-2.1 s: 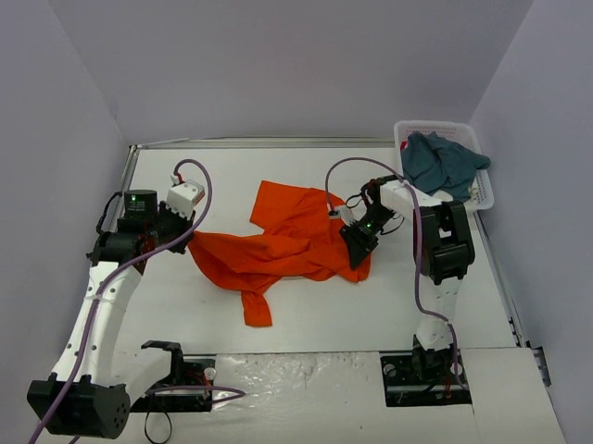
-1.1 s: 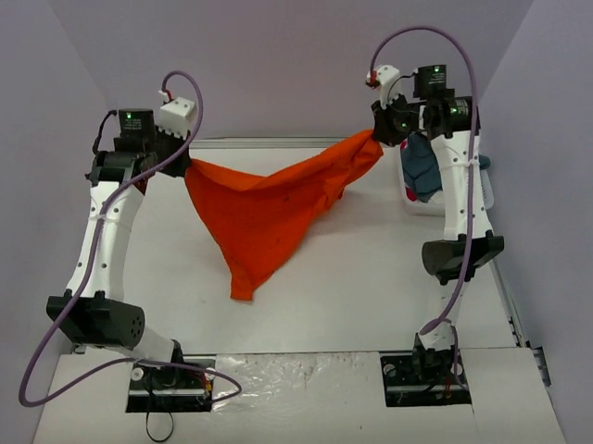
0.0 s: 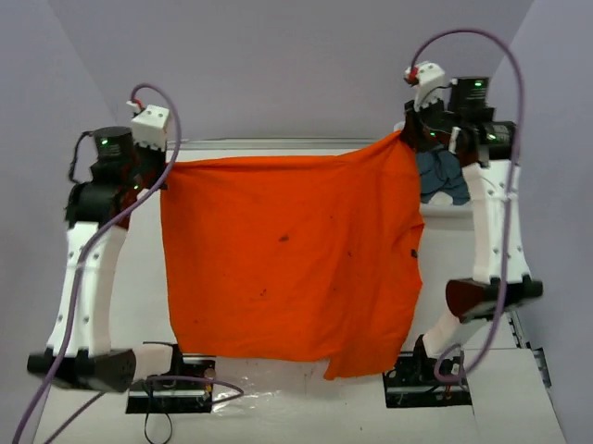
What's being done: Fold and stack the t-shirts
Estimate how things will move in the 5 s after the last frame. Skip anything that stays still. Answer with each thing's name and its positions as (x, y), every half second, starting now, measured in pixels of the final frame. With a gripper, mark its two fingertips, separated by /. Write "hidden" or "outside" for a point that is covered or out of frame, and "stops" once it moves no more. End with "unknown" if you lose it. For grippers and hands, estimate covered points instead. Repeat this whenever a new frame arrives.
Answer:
orange t-shirt: (292, 257) (295, 233) (301, 225) (301, 225) (301, 225) (300, 232) stops
robot's left gripper: (162, 167)/(162, 167) (179, 177)/(207, 187) (177, 192)/(201, 202) (200, 243)/(200, 243) (204, 250)/(204, 250) (197, 274)/(197, 274) (201, 274)/(201, 274) (212, 240)/(212, 240) (212, 241)/(212, 241) (212, 243)/(212, 243) (214, 246)/(214, 246)
robot's right gripper: (401, 135)/(401, 135) (358, 164)/(383, 154) (368, 192)/(381, 185) (362, 236)/(362, 236) (361, 251)/(361, 251) (362, 262)/(362, 262) (358, 257)/(359, 256) (345, 176)/(345, 176) (336, 154)/(336, 154) (330, 166)/(330, 166) (331, 164)/(332, 164)

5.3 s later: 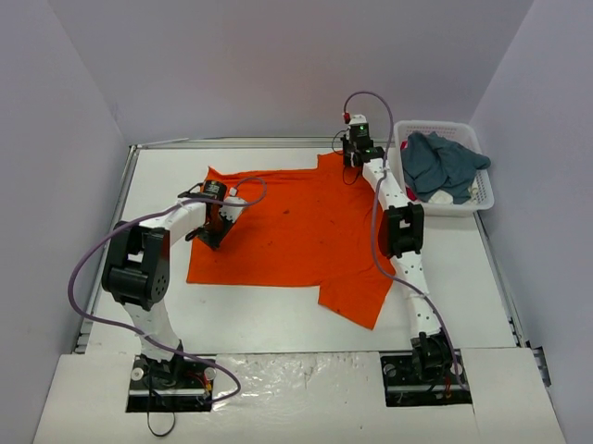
orange t-shirt: (300, 236) (302, 230) (302, 229) (302, 229) (302, 229) (302, 227) (302, 221) (302, 214) stops
robot's left gripper: (214, 249)/(214, 249) (214, 251)/(214, 251) (212, 248)/(212, 248) (215, 217)/(215, 217) (223, 226)/(223, 226) (227, 225)/(227, 225) (228, 214)/(228, 214) (219, 218)/(220, 218) (201, 264)/(204, 269) (187, 261)/(194, 272) (185, 262)/(192, 273)
robot's right gripper: (347, 158)/(347, 158) (351, 148)/(361, 147) (319, 148)/(336, 138) (359, 195)/(359, 195) (370, 235)/(370, 235) (367, 224)/(367, 224) (364, 207)/(364, 207) (365, 210)/(366, 209) (374, 232)/(380, 228) (377, 243)/(385, 238) (377, 246)/(386, 241)

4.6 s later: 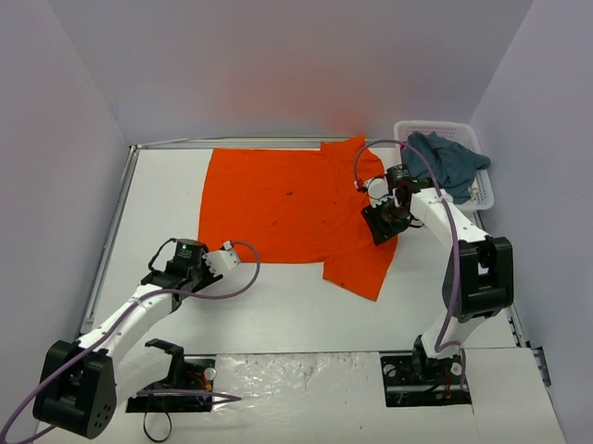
orange t-shirt: (302, 212) (302, 212) (302, 212) (302, 214) (302, 214) (302, 214) (302, 214) (302, 214) (299, 221) stops
robot's left gripper: (186, 266)/(193, 278) (186, 260)/(193, 271) (191, 251)/(197, 260) (200, 266)/(200, 266) (195, 257)/(195, 257) (197, 256)/(197, 256) (197, 256)/(197, 256) (197, 254)/(197, 254) (192, 262)/(192, 262) (186, 277)/(186, 277) (181, 258)/(181, 258)
robot's right gripper: (377, 244)/(385, 240) (377, 246)/(386, 241) (378, 246)/(388, 240) (379, 248)/(389, 242) (375, 279)/(381, 270) (382, 308)/(385, 297) (376, 309)/(379, 298) (376, 302)/(376, 302) (374, 301)/(374, 301) (380, 300)/(380, 300) (375, 253)/(375, 253)

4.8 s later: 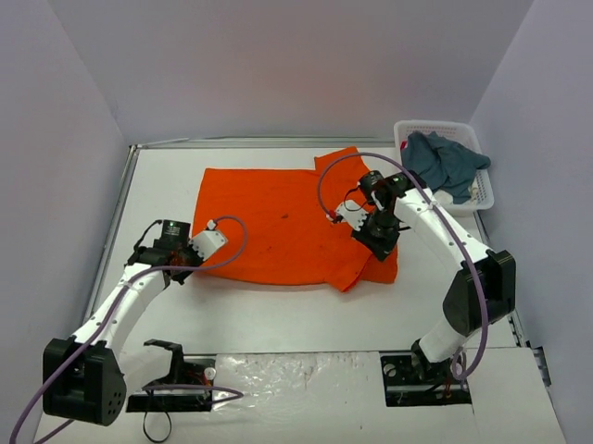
orange t-shirt: (296, 225) (296, 221) (296, 217) (296, 213) stops
robot's left gripper: (181, 271)/(181, 271) (186, 249)/(186, 249) (190, 243)/(190, 243) (191, 238)/(191, 238) (191, 239)/(191, 239) (188, 239)/(189, 239) (182, 236)/(189, 242) (200, 241)/(200, 241) (204, 255)/(204, 255) stops
robot's right gripper: (379, 262)/(379, 262) (366, 233)/(366, 233) (360, 219)/(360, 219) (361, 207)/(361, 207) (359, 211)/(359, 211) (362, 206)/(362, 206) (362, 206)/(368, 200) (350, 210)/(356, 203) (336, 227)/(342, 219) (332, 237)/(337, 231) (335, 239)/(335, 239)

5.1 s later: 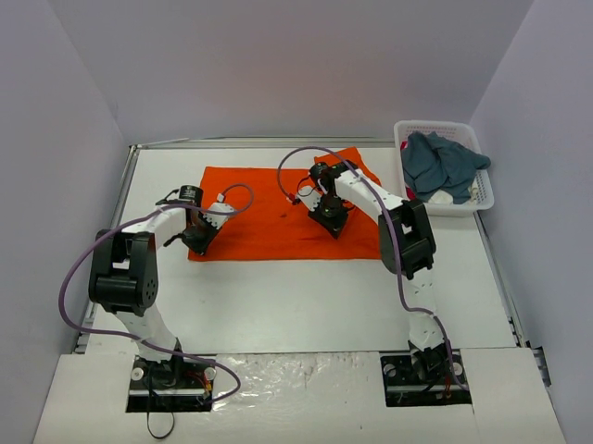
robot's right gripper: (335, 238)/(335, 238) (334, 223)/(334, 223) (331, 217)/(331, 217) (328, 215)/(328, 215) (325, 219)/(325, 219) (323, 217)/(323, 217) (322, 219)/(322, 219) (319, 217)/(319, 217) (316, 214)/(316, 213) (325, 198)/(325, 197) (373, 245)/(373, 245)

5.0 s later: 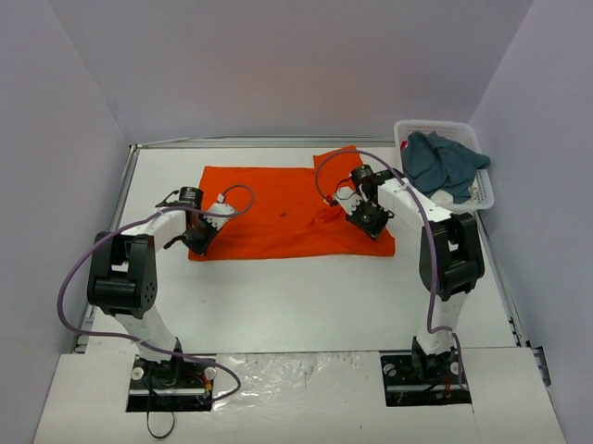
orange t-shirt: (295, 210) (295, 210) (295, 214) (300, 228) (303, 238) stops
robot's left gripper: (205, 255)/(205, 255) (204, 255)/(204, 255) (203, 259)/(203, 259) (192, 286)/(192, 286) (187, 299)/(187, 299) (178, 253)/(181, 256) (183, 186)/(194, 189) (199, 189)/(209, 190) (207, 184)/(216, 184) (221, 186)/(230, 186) (216, 185)/(219, 185)
robot's right gripper: (373, 242)/(373, 242) (374, 250)/(374, 250) (378, 254)/(378, 254) (390, 272)/(390, 272) (393, 299)/(393, 299) (386, 248)/(388, 246) (361, 181)/(367, 177) (360, 209)/(365, 206) (361, 215)/(366, 211) (362, 215)/(367, 212) (365, 217)/(370, 214)

